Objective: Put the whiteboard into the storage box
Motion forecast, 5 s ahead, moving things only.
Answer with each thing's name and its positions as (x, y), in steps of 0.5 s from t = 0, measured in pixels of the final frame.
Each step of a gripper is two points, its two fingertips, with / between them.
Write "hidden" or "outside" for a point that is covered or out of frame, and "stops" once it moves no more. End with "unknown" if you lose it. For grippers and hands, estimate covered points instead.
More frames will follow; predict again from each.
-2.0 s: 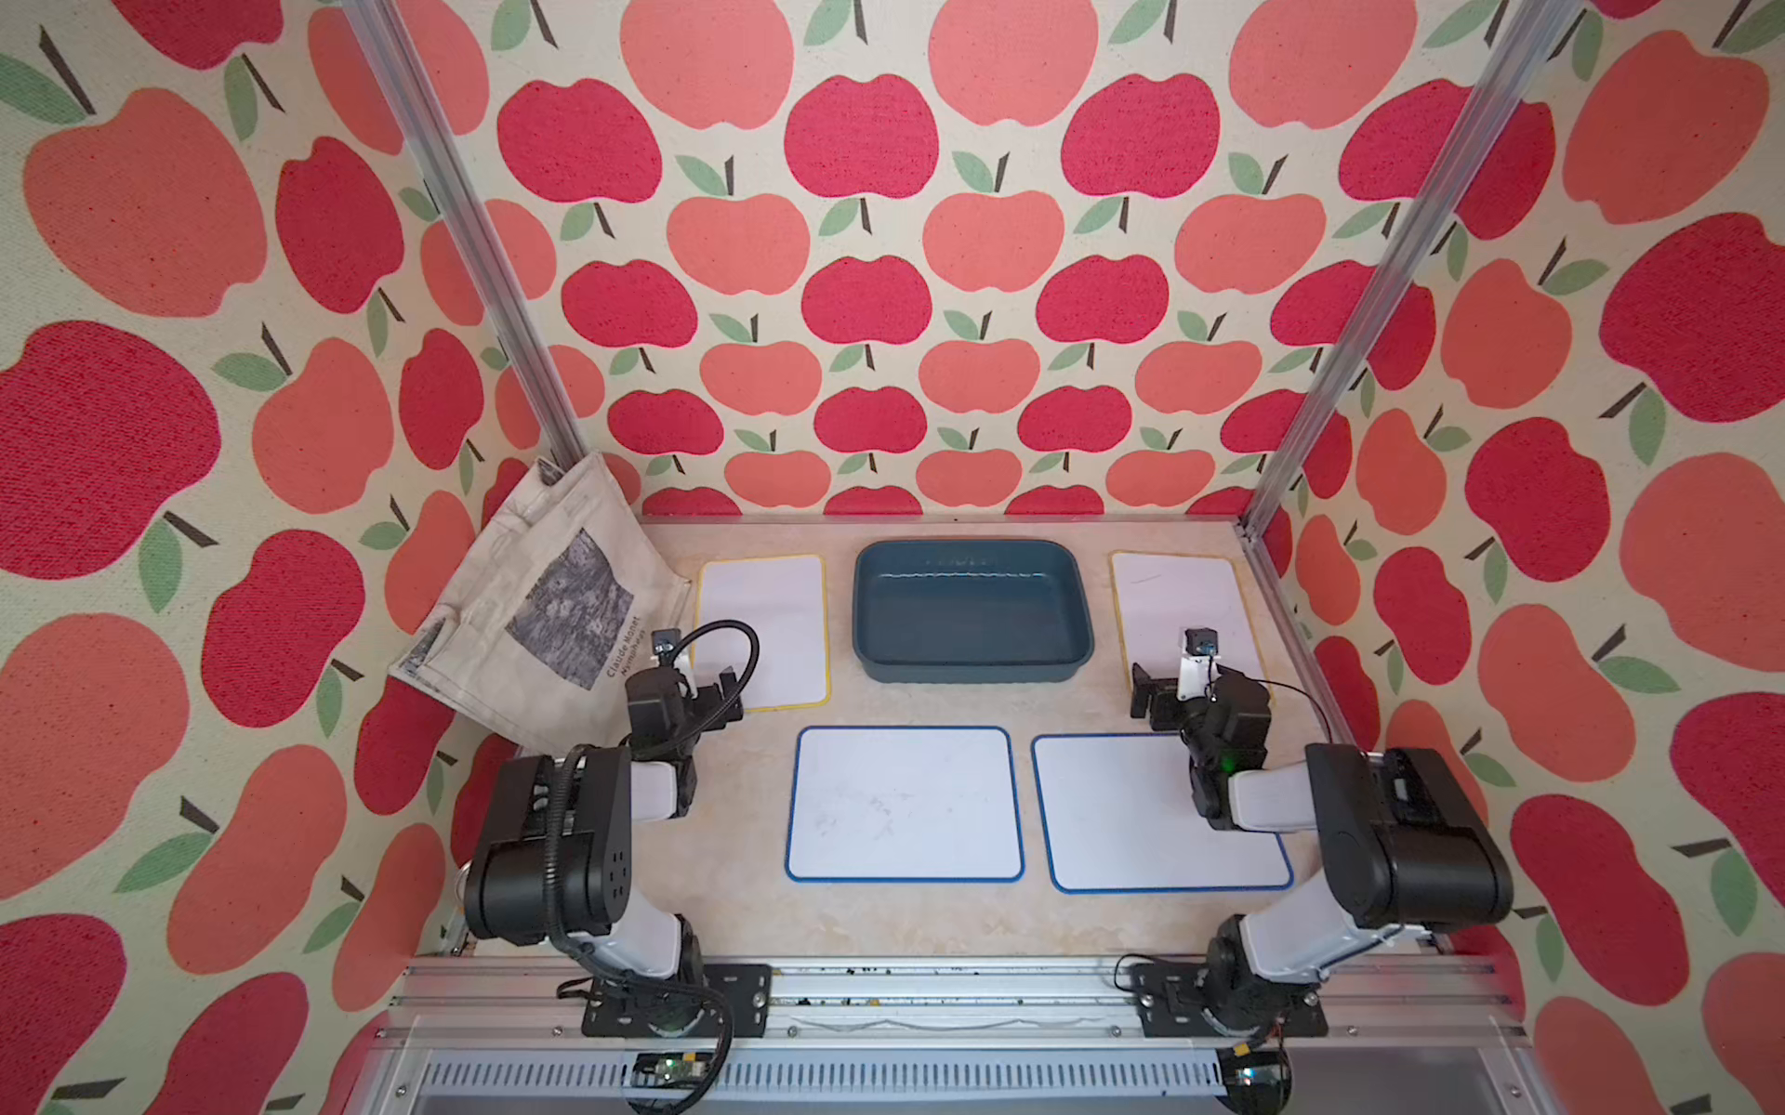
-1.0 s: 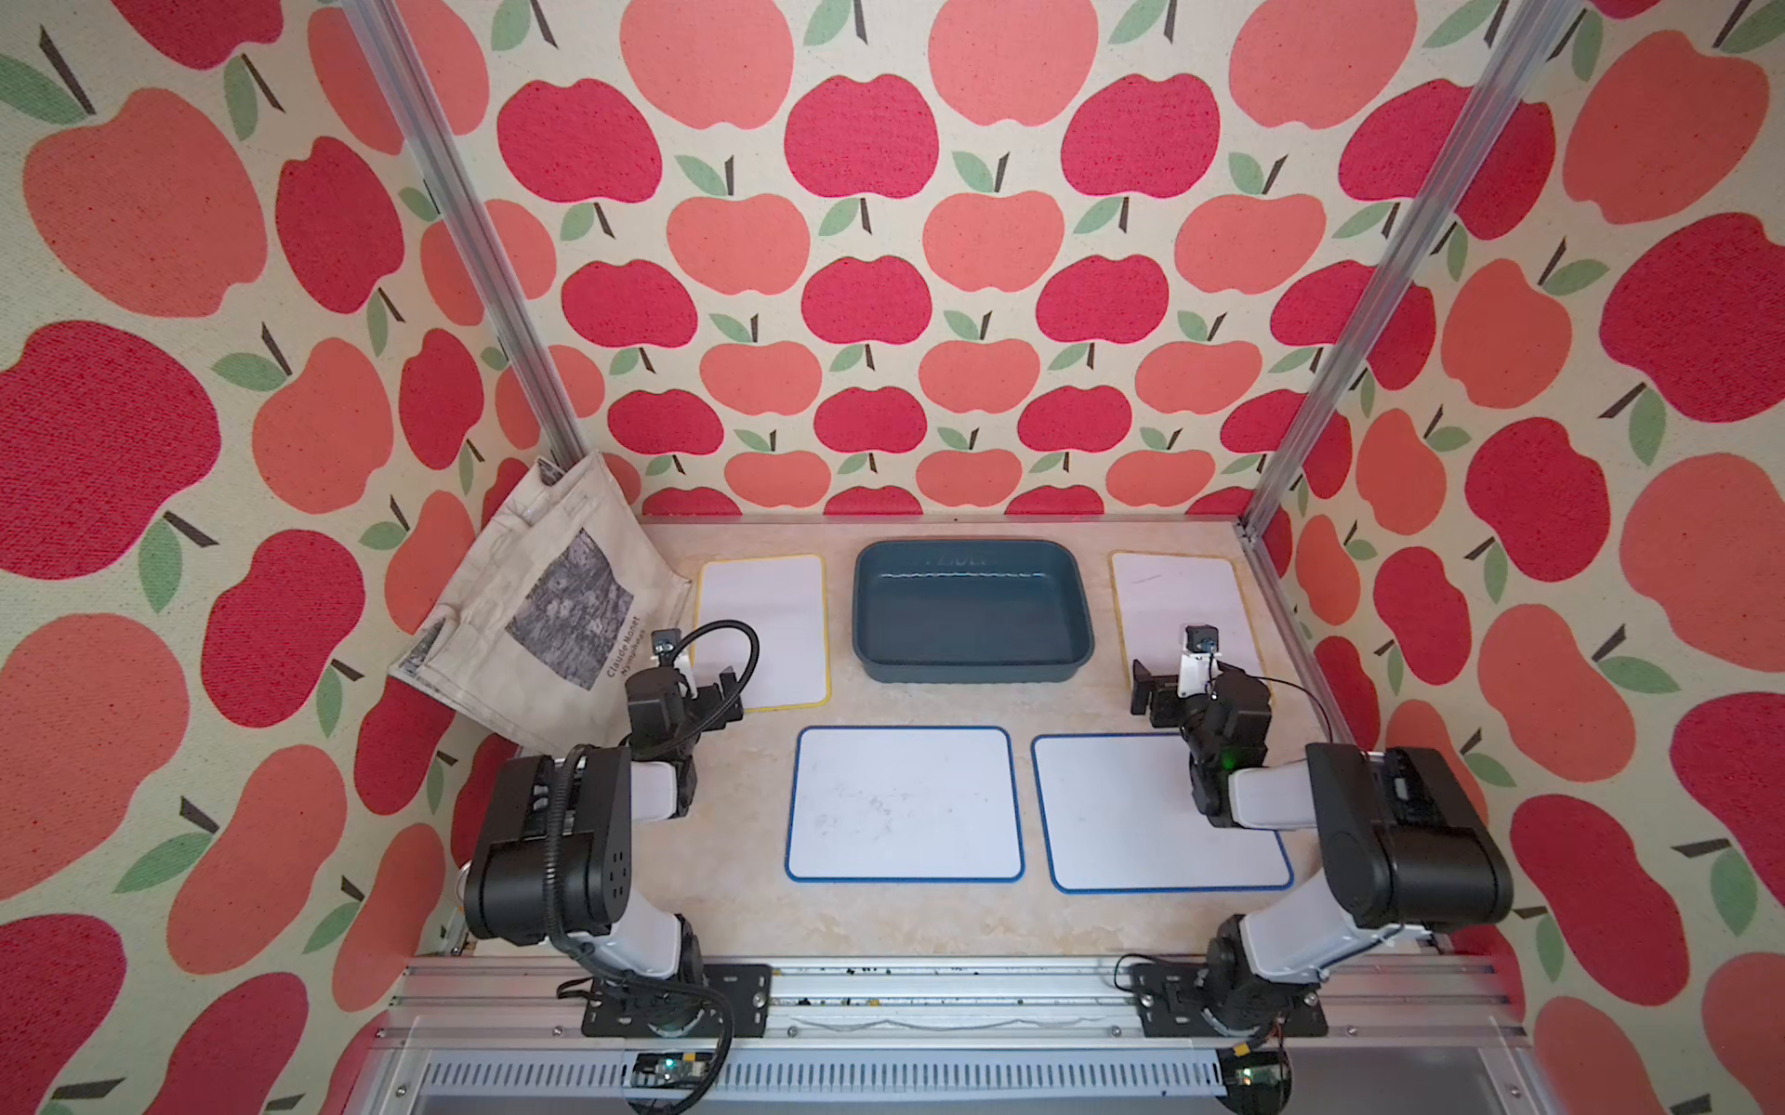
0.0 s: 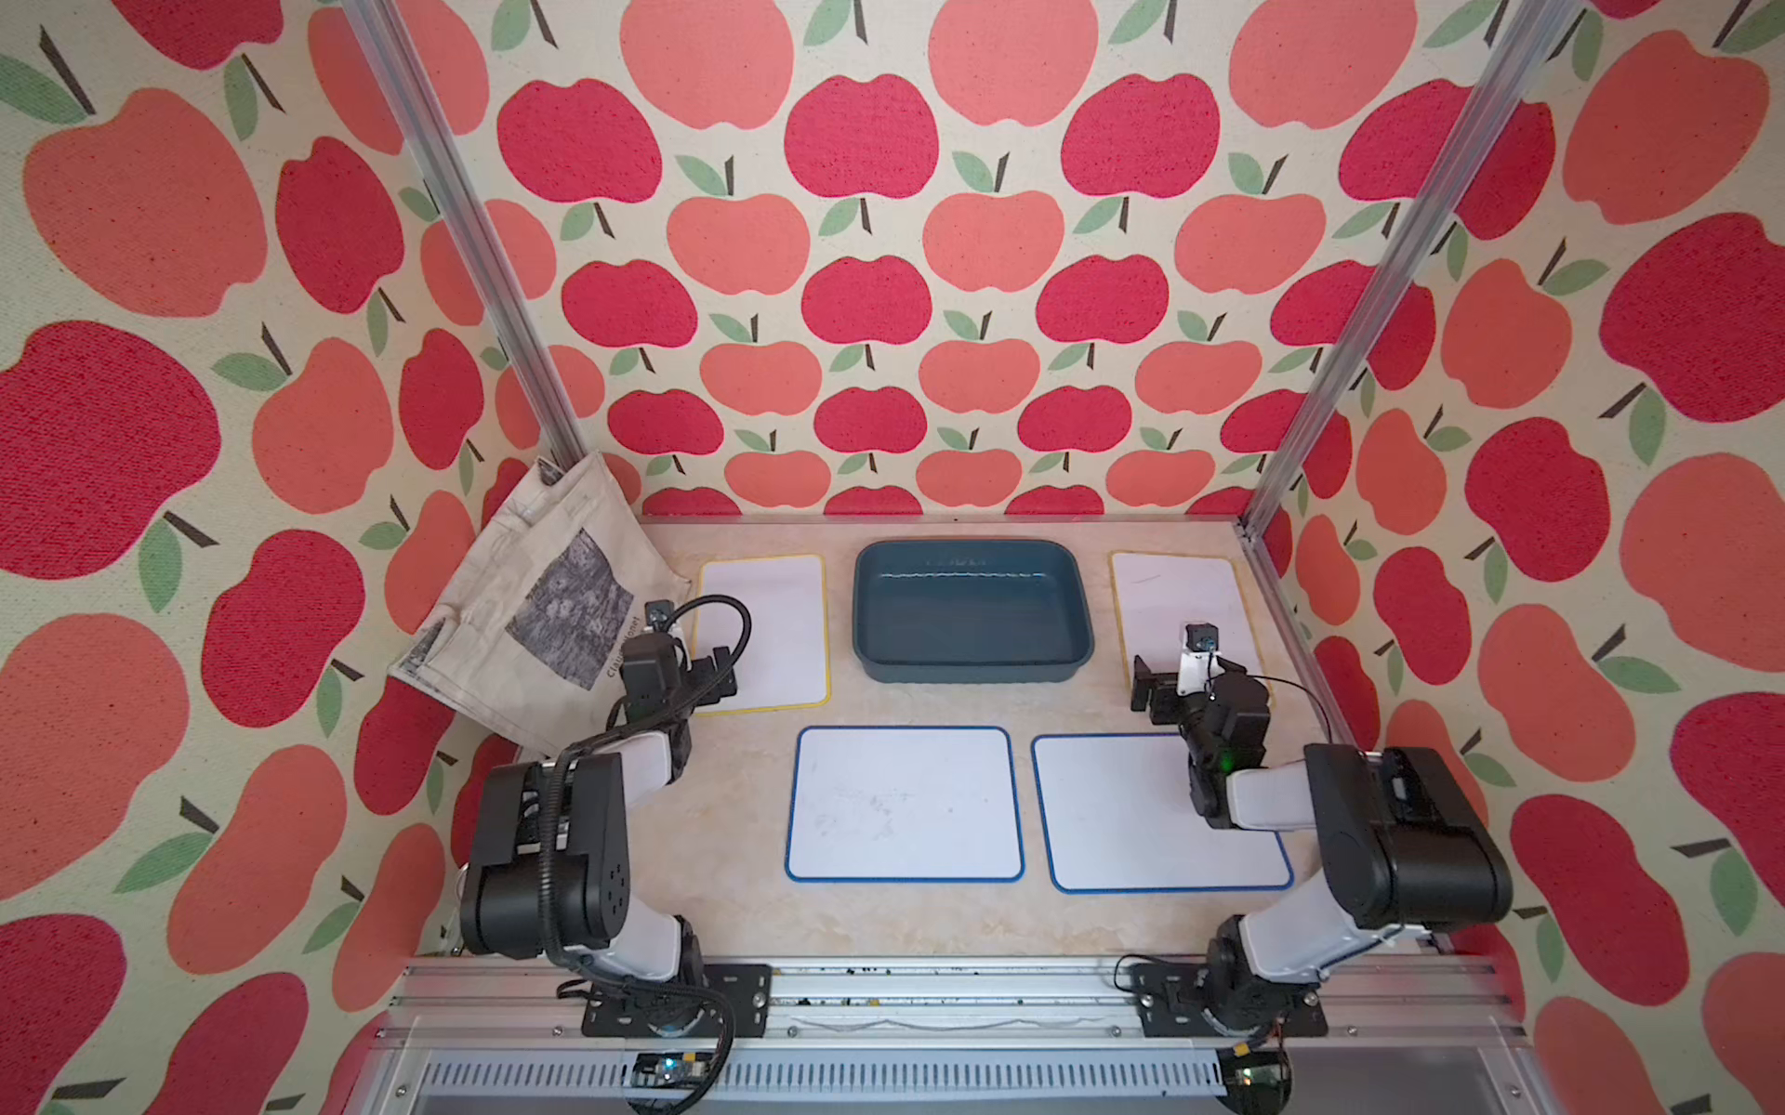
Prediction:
robot's left gripper: (656, 661)/(720, 651) (688, 665)/(756, 657) (713, 735)/(782, 726) (718, 808)/(785, 794) (740, 832)/(802, 818) (764, 852)/(822, 838) (772, 854)/(829, 841) (781, 855)/(837, 841) (785, 855)/(834, 834) (805, 844)/(842, 823) (808, 838)/(845, 817)
robot's right gripper: (1138, 658)/(1206, 655) (1160, 614)/(1238, 617) (1084, 679)/(1160, 675) (1010, 775)/(1077, 773) (976, 819)/(1036, 825) (967, 820)/(1027, 829) (958, 815)/(1016, 827) (957, 815)/(1014, 829) (957, 809)/(1014, 825) (968, 783)/(1025, 799) (970, 778)/(1028, 793)

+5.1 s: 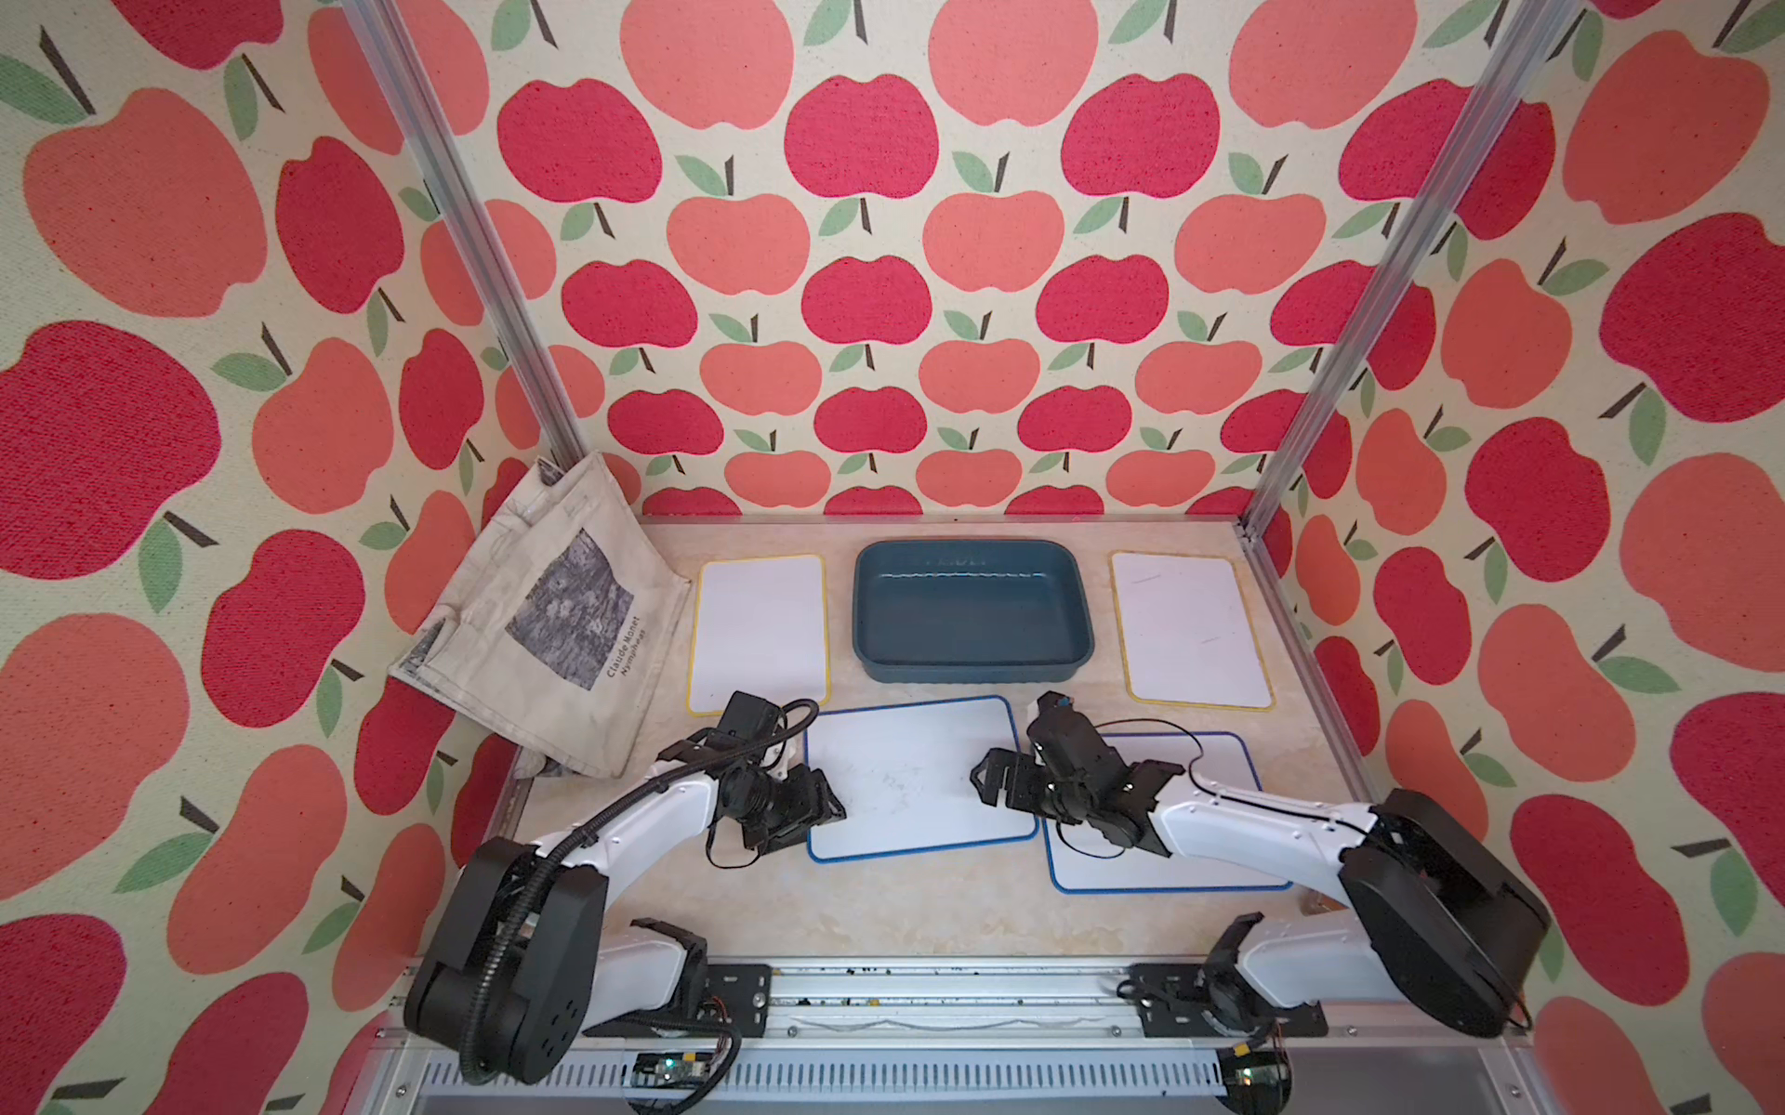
robot's left gripper: (808, 838)/(844, 817) (803, 832)/(843, 810) (761, 823)/(811, 804) (793, 814)/(843, 803) (812, 822)/(862, 815) (816, 823)/(859, 809) (817, 823)/(856, 809) (813, 831)/(850, 817) (795, 829)/(840, 817) (774, 828)/(829, 814) (785, 837)/(847, 826)
robot's right gripper: (970, 779)/(1029, 794) (979, 814)/(1040, 826) (986, 815)/(1047, 830) (986, 818)/(1047, 834) (984, 820)/(1045, 835) (982, 824)/(1044, 838) (980, 825)/(1043, 838) (979, 823)/(1041, 836) (969, 816)/(1029, 824) stops

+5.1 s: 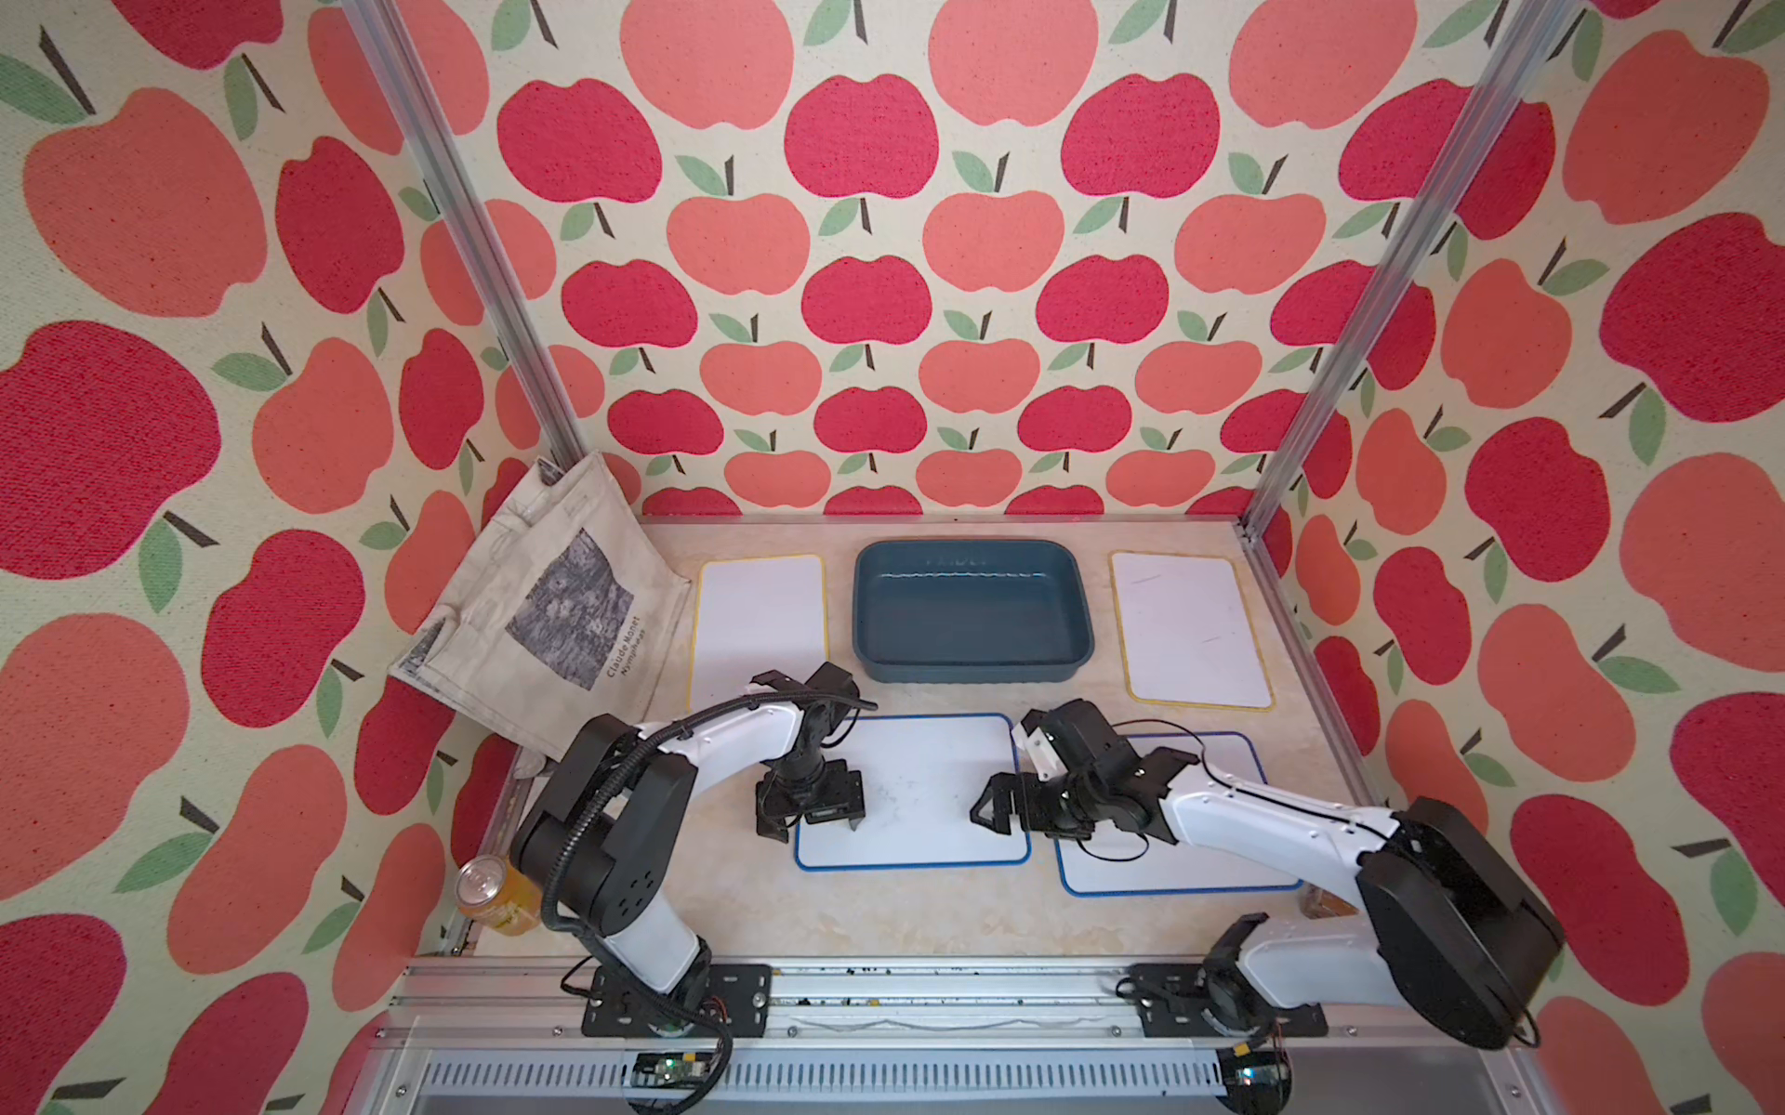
robot's left gripper: (790, 839)/(853, 828) (798, 842)/(859, 828) (800, 840)/(853, 814) (811, 835)/(856, 805) (815, 835)/(852, 809) (820, 843)/(849, 822) (821, 820)/(845, 804) (807, 821)/(836, 806) (770, 814)/(819, 799) (783, 815)/(838, 809) (801, 833)/(852, 816)

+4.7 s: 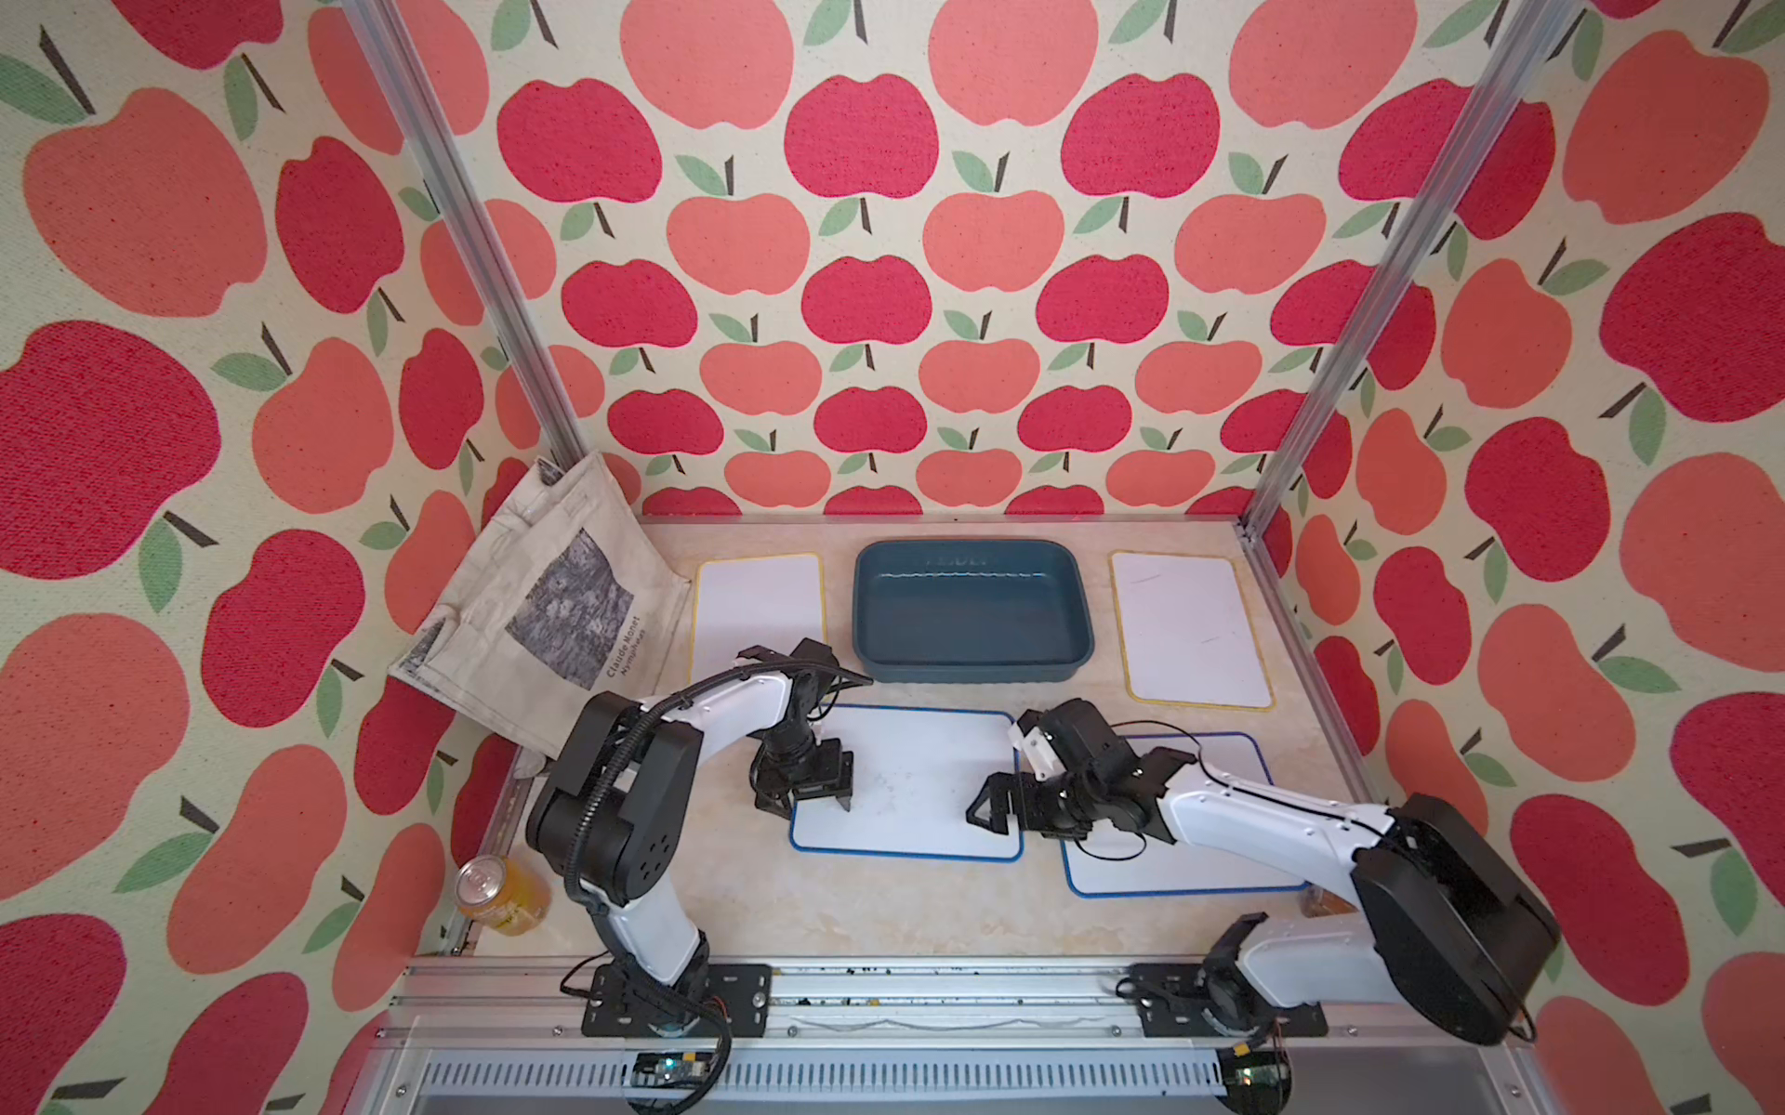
robot's left gripper: (795, 819)/(849, 812) (805, 850)/(853, 824) (806, 851)/(850, 817) (805, 836)/(849, 807) (765, 802)/(819, 787) stops
robot's right gripper: (968, 818)/(1023, 825) (969, 796)/(1024, 803) (966, 789)/(1023, 795) (974, 808)/(1032, 814) (976, 820)/(1033, 827) (959, 799)/(1015, 803) (953, 801)/(1009, 805) (956, 791)/(1011, 796) (960, 784)/(1015, 789) stops

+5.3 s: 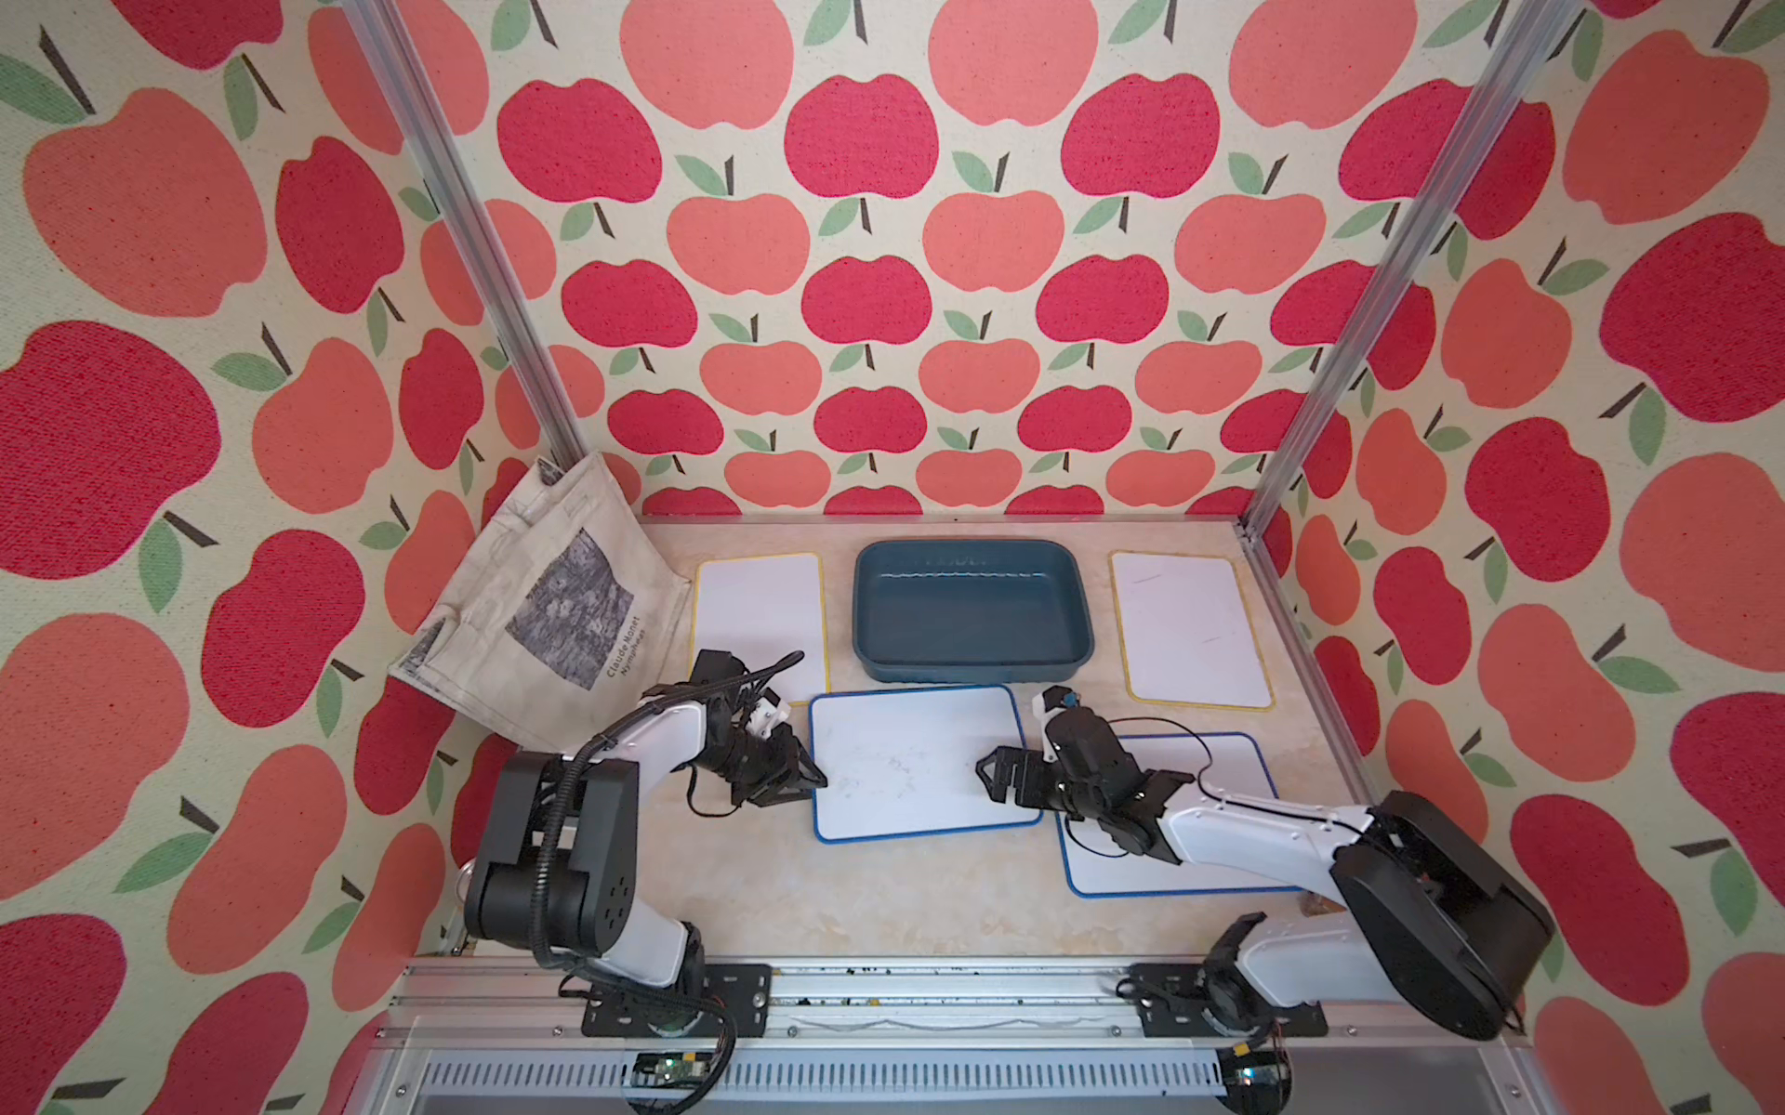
blue-framed whiteboard: (920, 761) (926, 761) (920, 759) (909, 762) (904, 767) (909, 773) (911, 787) (913, 783) (905, 768) (901, 762) (893, 734)
robot's left gripper: (816, 793)/(830, 783) (824, 798)/(825, 796) (818, 795)/(825, 789) (793, 778)/(811, 768) (783, 764)/(808, 753) (801, 790)/(825, 780) (804, 806)/(829, 797) (809, 824)/(832, 811) (834, 774)/(847, 765) (830, 773)/(836, 768) (815, 753)/(817, 751)
robot's right gripper: (973, 771)/(1029, 779) (980, 763)/(1035, 771) (978, 765)/(1033, 774) (964, 792)/(1016, 799) (967, 801)/(1018, 808) (970, 794)/(1021, 800) (968, 801)/(1024, 803) (968, 792)/(1026, 795) (956, 805)/(1012, 806) (961, 790)/(1014, 791) (976, 742)/(1032, 739)

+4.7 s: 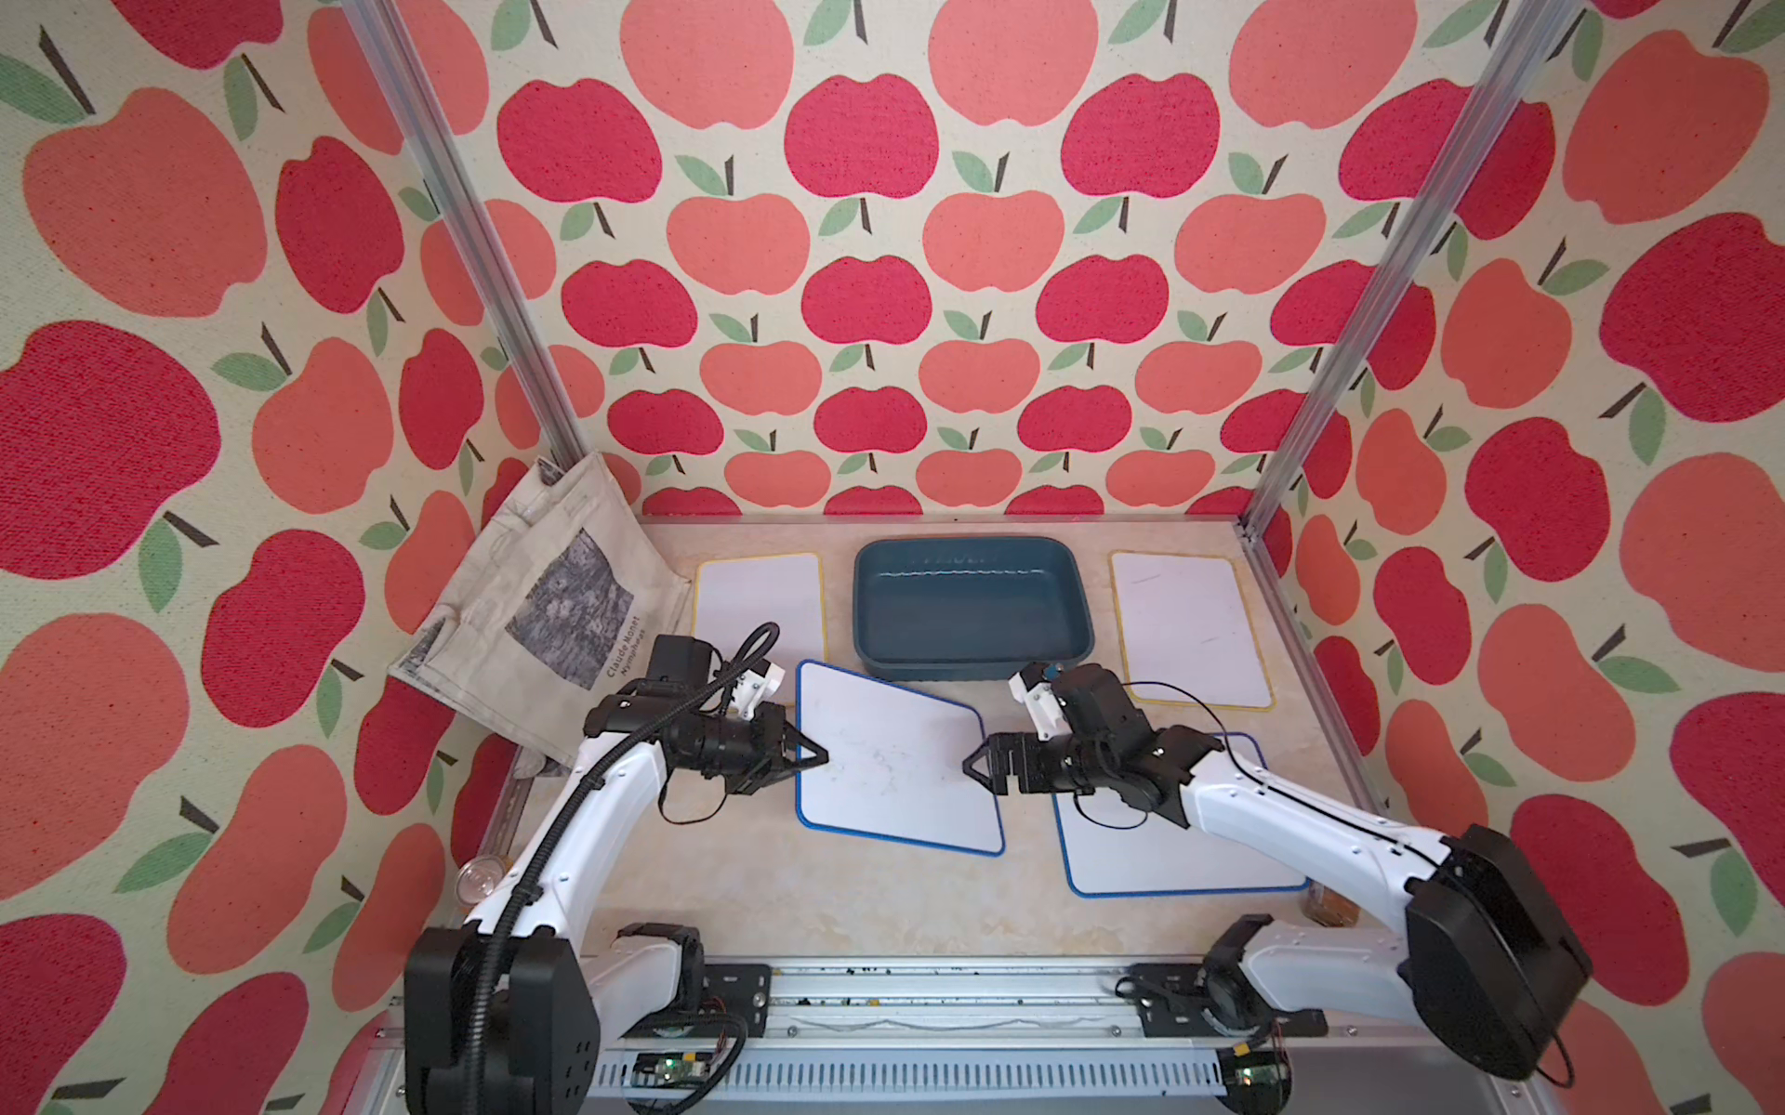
blue-framed whiteboard: (898, 758) (891, 709) (908, 603) (944, 547) (965, 576) (970, 593) (966, 605) (962, 622) stops
blue-framed whiteboard: (1171, 814) (1171, 814) (1171, 814) (1171, 814) (1171, 814) (1171, 814) (1171, 814) (1171, 814) (1171, 814) (1171, 814) (1122, 805)
robot's left gripper: (823, 758)/(825, 757) (810, 720)/(812, 719) (825, 600)/(826, 599) (886, 530)/(888, 529) (905, 557)/(906, 556) (907, 581)/(914, 572) (884, 590)/(901, 577) (865, 612)/(893, 597) (873, 613)/(902, 600) (834, 704)/(867, 691) (811, 723)/(844, 709)
robot's right gripper: (965, 766)/(1018, 765) (1005, 719)/(1064, 718) (1051, 709)/(1117, 713) (1079, 686)/(1148, 694) (1085, 689)/(1154, 697) (1085, 691)/(1154, 699) (1085, 693)/(1154, 701) (1085, 709)/(1154, 718) (1045, 752)/(1110, 758) (1014, 803)/(1079, 806) (989, 809)/(1054, 810)

